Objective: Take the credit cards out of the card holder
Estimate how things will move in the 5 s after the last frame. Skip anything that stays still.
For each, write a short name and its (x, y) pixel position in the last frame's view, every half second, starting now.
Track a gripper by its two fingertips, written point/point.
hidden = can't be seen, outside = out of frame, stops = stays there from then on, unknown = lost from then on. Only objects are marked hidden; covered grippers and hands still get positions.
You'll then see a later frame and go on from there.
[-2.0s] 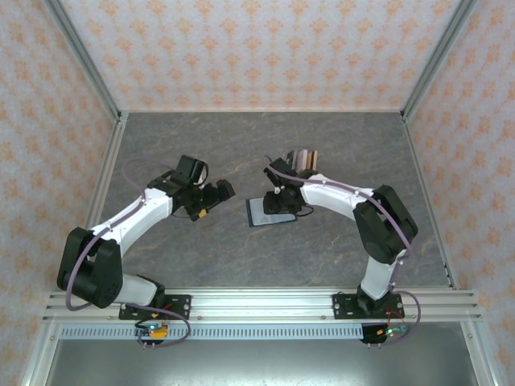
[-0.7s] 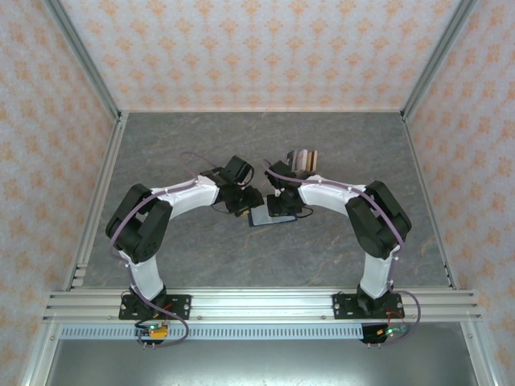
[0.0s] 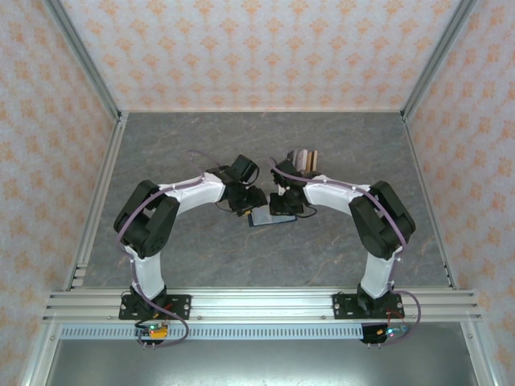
dark blue card holder: (271, 211) (273, 210) (272, 210) (258, 212) stops
white card with black stripe: hidden hidden hidden hidden hidden (263, 211) (263, 211) (263, 211) (263, 209) (258, 210) (250, 196)
robot's left gripper: (251, 211)/(263, 205) (257, 209)/(263, 206) (264, 206)/(264, 206) (250, 206)/(250, 206) (259, 205)/(268, 202) (256, 205)/(266, 202) (249, 211)/(256, 208) (251, 213)/(257, 210) (255, 209)/(256, 208) (251, 211)/(251, 211) (236, 198)/(236, 198)
robot's right gripper: (274, 212)/(280, 212) (277, 212)/(281, 212) (277, 209)/(281, 209) (280, 204)/(284, 205) (283, 203)/(287, 204) (281, 202)/(285, 203) (272, 212)/(274, 212) (270, 211)/(272, 212) (270, 211)/(272, 211) (271, 210)/(272, 210) (267, 193)/(278, 195)

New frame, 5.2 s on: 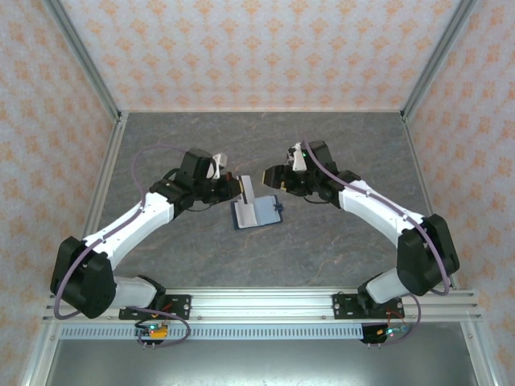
white card with black stripe: (246, 189) (254, 178) (256, 175) hidden hidden hidden hidden (299, 158) stops
robot's left gripper: (241, 189)/(241, 189) (250, 177)/(250, 177) (246, 179)/(248, 177) (200, 193)/(225, 181) (177, 197)/(206, 189) (176, 199)/(205, 191) (176, 199)/(205, 191) (176, 199)/(205, 191) (195, 206)/(219, 199) (233, 208)/(243, 205) (238, 215)/(243, 214)
robot's right gripper: (264, 180)/(278, 184) (253, 173)/(262, 178) (260, 175)/(260, 175) (289, 151)/(289, 151) (299, 146)/(300, 146) (302, 152)/(302, 152) (301, 153)/(303, 153) (298, 157)/(305, 158) (276, 194)/(288, 196) (270, 207)/(277, 209) (270, 211)/(276, 212)

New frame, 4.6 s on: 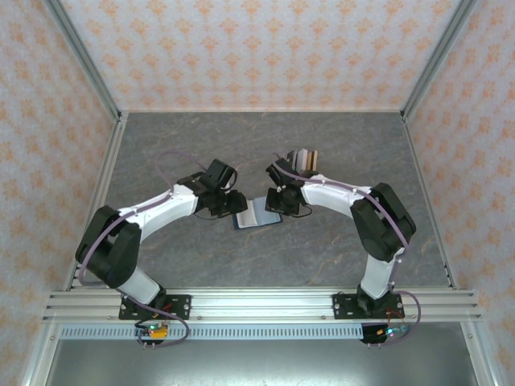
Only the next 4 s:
robot's left gripper: (235, 210)/(244, 208) (238, 217)/(243, 216) (240, 217)/(242, 217) (236, 212)/(246, 210) (181, 179)/(209, 170) (141, 193)/(170, 183) (144, 190)/(173, 185) (153, 184)/(182, 181) (154, 183)/(182, 180)
robot's right gripper: (270, 208)/(277, 210) (270, 211)/(275, 212) (263, 213)/(265, 214) (262, 201)/(271, 204) (316, 152)/(346, 163) (366, 173)/(394, 188) (360, 179)/(388, 189) (350, 178)/(377, 186) (351, 177)/(378, 185)

